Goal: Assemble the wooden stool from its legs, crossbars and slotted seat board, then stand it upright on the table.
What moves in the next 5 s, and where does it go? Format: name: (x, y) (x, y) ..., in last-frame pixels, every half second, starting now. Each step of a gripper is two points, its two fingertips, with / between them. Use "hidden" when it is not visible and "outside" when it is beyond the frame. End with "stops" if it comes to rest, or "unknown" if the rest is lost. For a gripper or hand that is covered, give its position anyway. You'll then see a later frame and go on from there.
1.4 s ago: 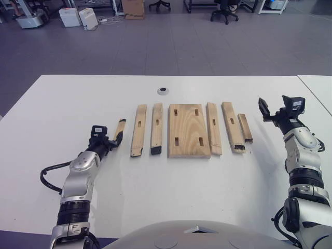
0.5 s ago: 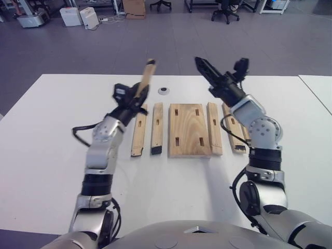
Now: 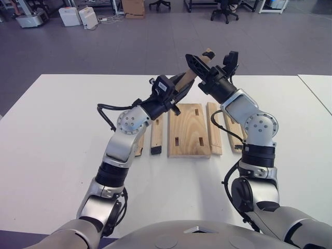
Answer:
short wooden crossbar: (193, 72) (207, 87) (221, 103) (228, 110) (229, 112) (236, 111) (231, 109) (227, 110) (213, 94) (201, 84) (181, 100)
plain slotted wooden leg: (214, 129) (215, 129) (216, 129) (219, 129) (225, 129) (227, 128) (224, 127) (223, 126) (201, 109) (184, 97) (164, 109)
short darker wooden crossbar: (245, 128) hidden hidden hidden (249, 127) (249, 127) (250, 127) (252, 127) stops
left gripper: (186, 73)/(195, 79) (170, 79)/(182, 86) (155, 85)/(169, 93) (147, 88)/(163, 96) (144, 89)/(159, 96) (144, 90)/(160, 98) (146, 91)/(162, 99) (147, 95)/(162, 101) (161, 82)/(172, 83) (170, 75)/(178, 72) (151, 91)/(157, 88)
right gripper: (186, 54)/(194, 56) (203, 72)/(211, 73) (220, 89)/(228, 90) (224, 107)/(233, 106) (220, 126)/(232, 121) (223, 134)/(236, 129) (224, 132)/(235, 126) (223, 133)/(234, 128) (204, 123)/(215, 114) (190, 115)/(201, 104) (197, 123)/(207, 112)

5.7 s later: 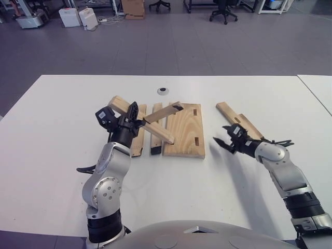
short wooden crossbar: (163, 113) (174, 120) (178, 123) (190, 127) (190, 127) (190, 127) (190, 127) (190, 127) (190, 127) (190, 127) (194, 125)
wooden leg with chipped black tip: (139, 130) (136, 130) (135, 130) (135, 130) (134, 129) (132, 129) stops
wooden leg with black taped tip: (157, 129) (152, 128) (151, 127) (150, 127) (153, 125) (158, 81) (180, 46) (206, 52) (223, 87) (230, 123) (233, 120)
slotted wooden seat board: (185, 130) (176, 130) (177, 129) (184, 132) stops
plain slotted wooden leg: (142, 120) (148, 114) (150, 116) (162, 123) (162, 123) (162, 123) (162, 123) (162, 123) (162, 123) (162, 123) (166, 122)
left gripper: (130, 105)/(136, 102) (141, 99)/(152, 96) (140, 93)/(160, 89) (122, 43)/(148, 36) (137, 105)/(155, 105) (145, 95)/(159, 97) (158, 62)/(172, 70) (160, 51)/(175, 67) (146, 47)/(166, 66) (137, 51)/(162, 70) (146, 56)/(170, 74)
right gripper: (213, 137)/(223, 127) (196, 147)/(203, 135) (209, 132)/(217, 121) (223, 121)/(233, 110) (224, 119)/(235, 109) (215, 86)/(226, 81) (208, 26)/(220, 25) (225, 14)/(236, 15) (245, 56)/(254, 57) (250, 97)/(259, 99) (251, 94)/(259, 95)

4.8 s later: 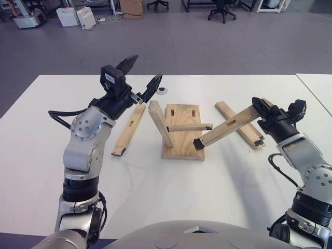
short wooden crossbar: (190, 127) (199, 122) (205, 119) (205, 119) (204, 120) (204, 120) (193, 128) (180, 139) (166, 150) (162, 121) (165, 110)
wooden leg with black taped tip: (232, 124) (234, 115) (234, 110) (230, 109) (228, 112) (228, 112) (217, 127) (202, 146) (187, 165) (159, 141) (151, 121)
slotted wooden seat board: (184, 132) (187, 129) (190, 127) (191, 127) (190, 127) (191, 126) (189, 134) (186, 144) (183, 154) (189, 146) (186, 143)
plain slotted wooden leg: (162, 123) (172, 121) (179, 119) (179, 120) (179, 119) (180, 118) (170, 121) (157, 125) (144, 129) (160, 105) (173, 95)
left gripper: (138, 56)/(162, 73) (157, 56)/(181, 75) (170, 59)/(194, 77) (172, 64)/(195, 79) (172, 62)/(195, 77) (174, 60)/(198, 76) (162, 85)/(182, 101) (146, 116)/(161, 133) (131, 147)/(141, 165) (142, 131)/(152, 148) (136, 135)/(147, 151)
right gripper: (253, 98)/(260, 99) (247, 87)/(256, 88) (241, 82)/(250, 82) (233, 84)/(243, 83) (218, 105)/(231, 103) (228, 77)/(243, 74) (221, 85)/(234, 80) (208, 105)/(217, 97) (195, 125)/(201, 115) (217, 133)/(222, 122) (205, 115)/(213, 107)

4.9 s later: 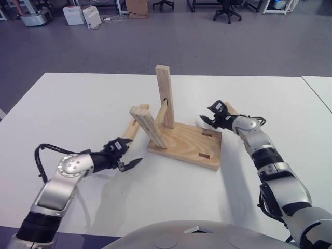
short wooden crossbar: (161, 114) (182, 96) (184, 96) (186, 96) stops
wooden leg with black taped tip: (149, 128) (161, 95) (163, 95) (165, 95) stops
slotted wooden seat board: (186, 144) (189, 139) (191, 139) stops
plain slotted wooden leg: (165, 96) (202, 89) (205, 89) (207, 89) stops
short darker wooden crossbar: hidden (253, 127) (256, 122) (259, 117) (262, 113) (233, 75) (205, 38) (176, 31) (148, 69) (119, 108) (121, 109)
left gripper: (133, 140)/(143, 158) (151, 114)/(163, 125) (144, 107)/(159, 116) (138, 99)/(155, 107) (131, 92)/(150, 98) (150, 57)/(166, 60) (168, 21)/(182, 23) (168, 16)/(179, 16) (141, 57)/(149, 56) (114, 98)/(119, 95) (118, 100)/(124, 98)
right gripper: (200, 115)/(208, 108) (225, 112)/(235, 102) (236, 113)/(246, 106) (248, 114)/(257, 110) (259, 116)/(268, 114) (232, 84)/(244, 76) (205, 53)/(219, 38) (197, 46)/(212, 29) (219, 75)/(233, 65) (241, 104)/(253, 101) (242, 102)/(254, 98)

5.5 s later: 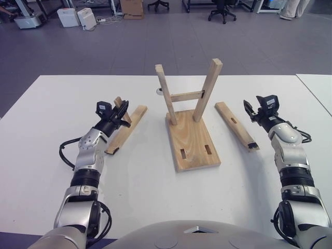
wooden leg with chipped black tip: (126, 130) (125, 134) (125, 134) (149, 75) (180, 19) (206, 59) (227, 112) (244, 123) (242, 117) (240, 117) (238, 117)
slotted wooden seat board: (193, 140) (193, 140) (193, 140) (193, 140) (193, 140) (193, 140) (193, 140) (194, 138) (196, 135) stops
short darker wooden crossbar: (123, 110) (120, 115) (119, 117) (145, 60) (174, 5) (191, 45) (212, 105) (223, 121) (215, 122) (212, 124) (210, 125)
left gripper: (122, 101)/(128, 101) (122, 122)/(136, 123) (116, 136)/(129, 139) (136, 81)/(152, 88) (162, 29)/(179, 40) (172, 64)/(187, 79) (163, 106)/(179, 123) (155, 122)/(172, 140) (152, 119)/(170, 136) (150, 118)/(168, 135) (150, 116)/(167, 132)
right gripper: (244, 100)/(256, 96) (244, 96)/(257, 92) (246, 95)/(259, 91) (233, 47)/(246, 45) (222, 0)/(235, 0) (230, 29)/(240, 29) (244, 84)/(253, 85) (257, 98)/(265, 100) (247, 92)/(255, 92) (257, 56)/(270, 56) (253, 68)/(269, 66)

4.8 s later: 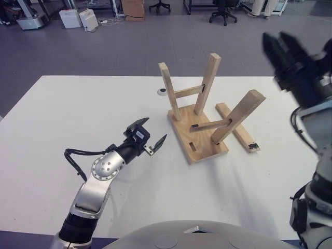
wooden leg with chipped black tip: (238, 117) (238, 117) (238, 117) (238, 117) (238, 117) (233, 118) (221, 120) (208, 122) (206, 123) (208, 123) (214, 123)
wooden leg with black taped tip: (170, 92) (170, 92) (170, 92) (170, 92) (170, 92) (169, 91) (166, 88) (163, 85) stops
slotted wooden seat board: (197, 133) (197, 133) (197, 133) (197, 133) (197, 133) (194, 133) (187, 132) (179, 131) (179, 131) (181, 131) (183, 132)
wooden leg with frayed black tip: (238, 127) (234, 127) (261, 65) hidden hidden hidden hidden (139, 118) (146, 116) (154, 115) (158, 118)
short darker wooden crossbar: (210, 125) (210, 125) (210, 125) (210, 125) (210, 125) (205, 125) (192, 123) (179, 122) (178, 122) (180, 123) (186, 126)
left gripper: (149, 118)/(167, 134) (151, 113)/(169, 129) (144, 35)/(173, 53) outside outside outside outside (125, 98)/(131, 95) (137, 103)/(145, 100) (150, 108)/(163, 107) (155, 112)/(173, 111)
right gripper: (264, 33)/(281, 32) (236, 121)/(250, 116) (258, 85)/(275, 81) (247, 48)/(267, 45) (225, 18)/(248, 17) (210, 23)/(232, 21) (206, 80)/(222, 73) (202, 137)/(212, 125) (200, 144)/(209, 131) (204, 136)/(215, 122) (226, 118)/(239, 103)

